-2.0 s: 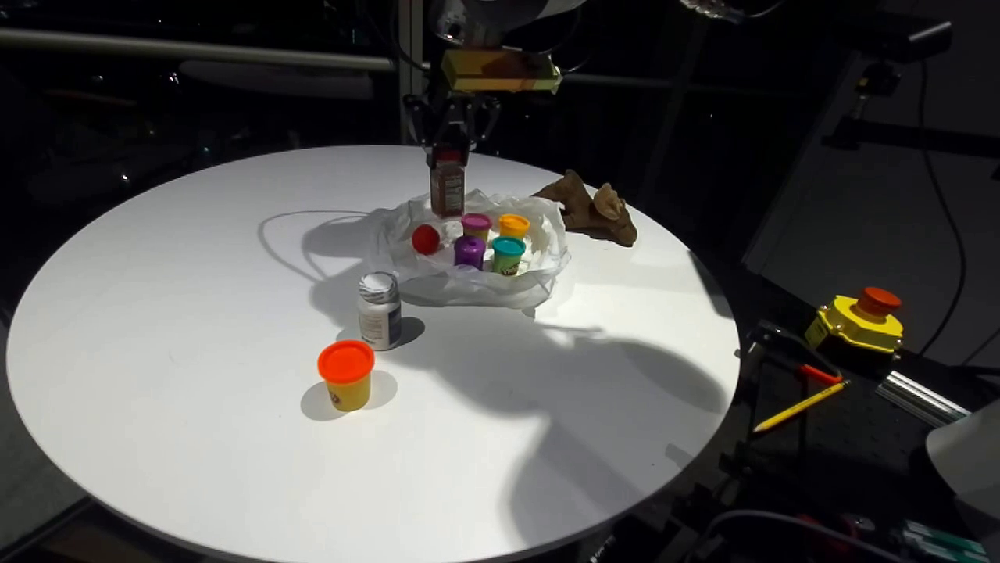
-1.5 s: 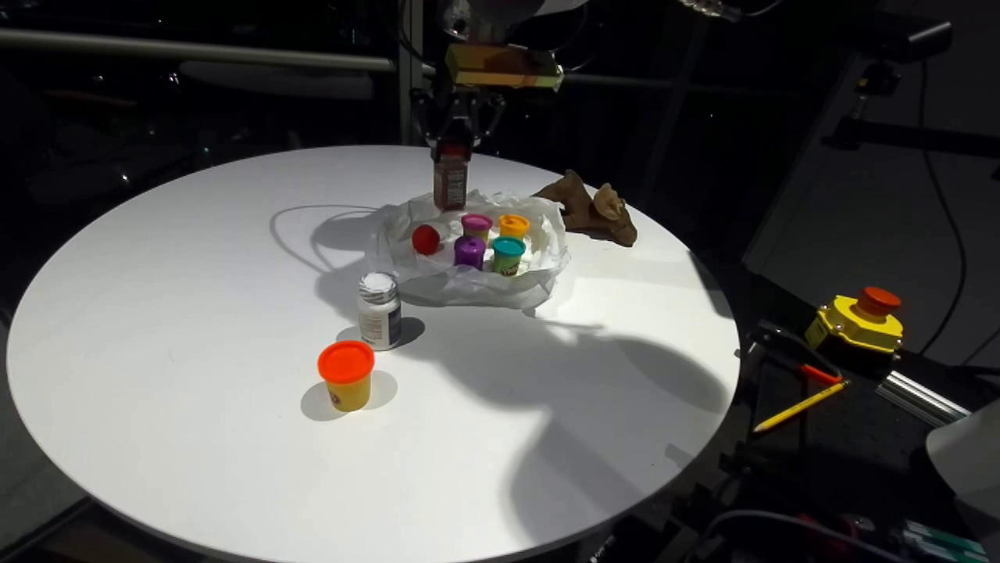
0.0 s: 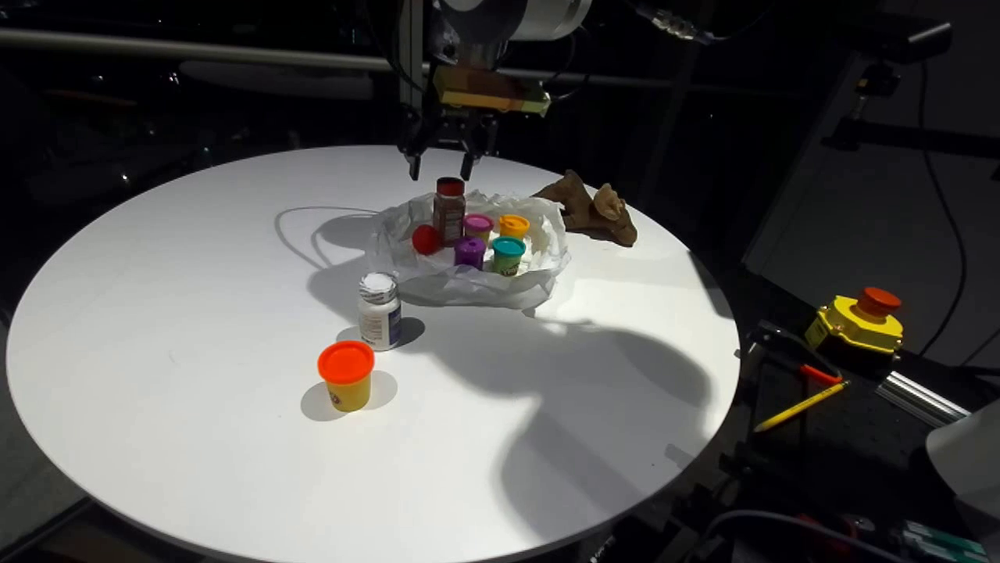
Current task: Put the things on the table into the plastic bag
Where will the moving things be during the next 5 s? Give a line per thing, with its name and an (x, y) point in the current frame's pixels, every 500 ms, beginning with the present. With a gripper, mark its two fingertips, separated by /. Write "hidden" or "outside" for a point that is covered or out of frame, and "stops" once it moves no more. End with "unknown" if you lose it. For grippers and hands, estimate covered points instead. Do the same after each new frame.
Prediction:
white pill bottle: (380, 311) (380, 311) (383, 310) (387, 308) (391, 299) (398, 245) (433, 185) (447, 214) (444, 229) (445, 246) (445, 246)
black robot gripper: (414, 178)/(464, 178) (357, 155)/(432, 156) (360, 203)/(425, 200) (368, 257)/(420, 248) (376, 296)/(416, 282) (385, 240)/(423, 229) (422, 177)/(458, 172) (437, 206)/(470, 201) (433, 217)/(464, 212) (431, 232)/(466, 225) (381, 216)/(443, 203)

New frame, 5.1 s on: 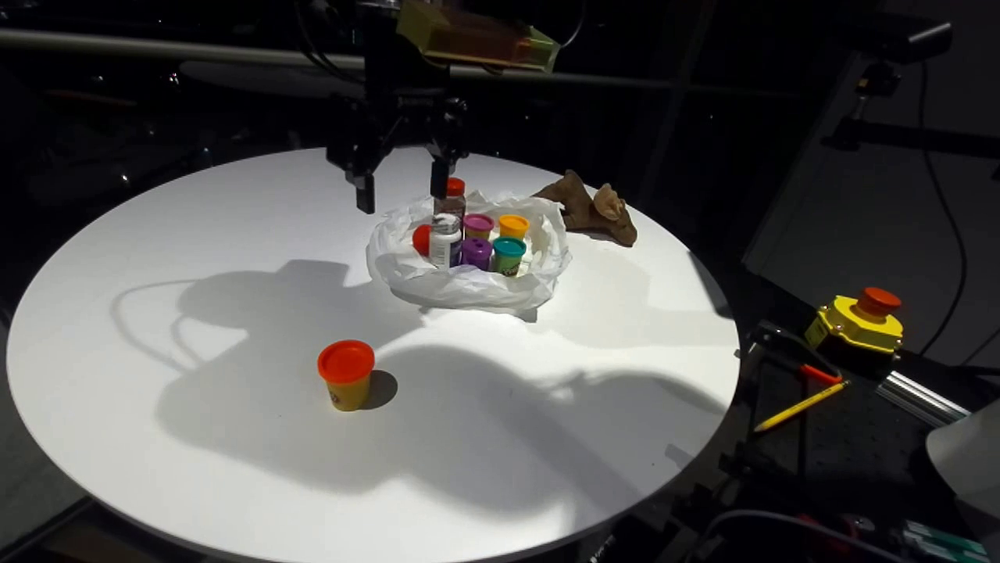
yellow tub with red lid: (347, 375) (347, 375) (347, 375) (356, 368) (364, 330) (428, 224) (538, 184) (568, 202) (548, 222) (540, 237) (534, 244)
black robot gripper: (367, 211)/(437, 197) (329, 333)/(408, 289) (322, 410)/(398, 349) (334, 393)/(392, 349) (342, 346)/(387, 316) (410, 234)/(446, 213) (524, 187)/(556, 175) (552, 204)/(585, 193) (532, 223)/(565, 211) (524, 239)/(558, 226) (516, 240)/(553, 232)

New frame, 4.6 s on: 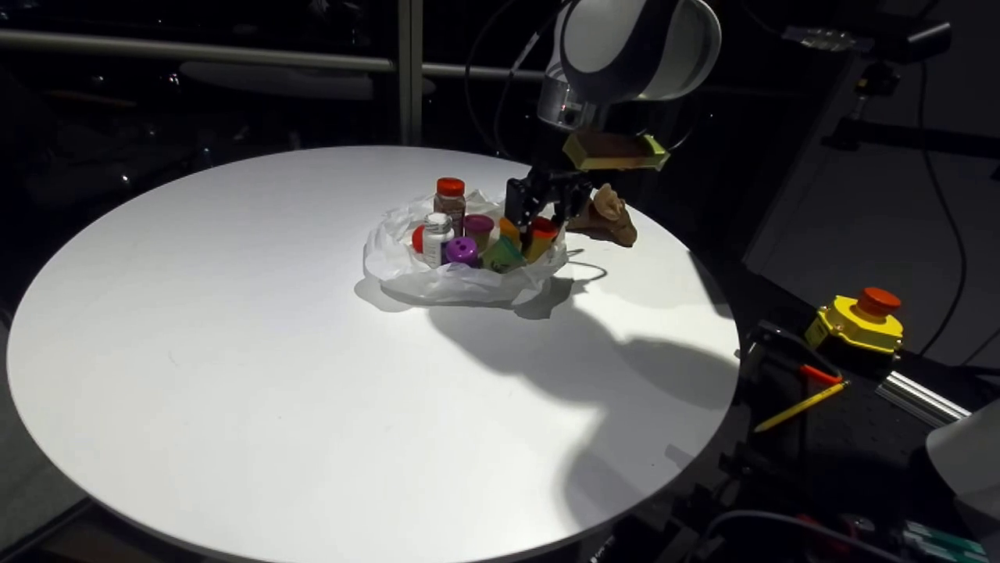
brown plush moose: (586, 210) (586, 210) (586, 210) (586, 210) (586, 210) (585, 210) (585, 207) (607, 177) (601, 128) (545, 138) (523, 204)
black robot gripper: (523, 242)/(558, 228) (515, 239)/(552, 233) (534, 222)/(574, 217) (554, 204)/(598, 199) (563, 198)/(603, 194) (563, 201)/(589, 197) (569, 197)/(585, 193) (594, 163)/(609, 159) (590, 105)/(606, 102) (534, 106)/(549, 103) (508, 173)/(522, 169)

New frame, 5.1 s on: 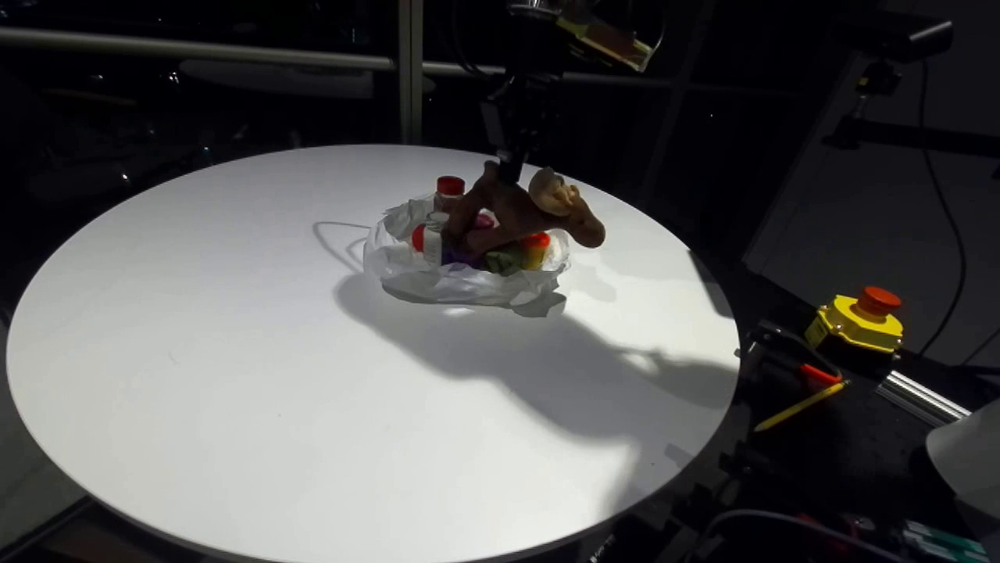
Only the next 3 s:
brown plush moose: (520, 213) (504, 213) (488, 214) (482, 213) (500, 224) stops
black robot gripper: (505, 183)/(519, 178) (487, 187)/(500, 183) (470, 192)/(481, 189) (453, 183)/(482, 179) (454, 156)/(508, 154) (481, 128)/(536, 138) outside

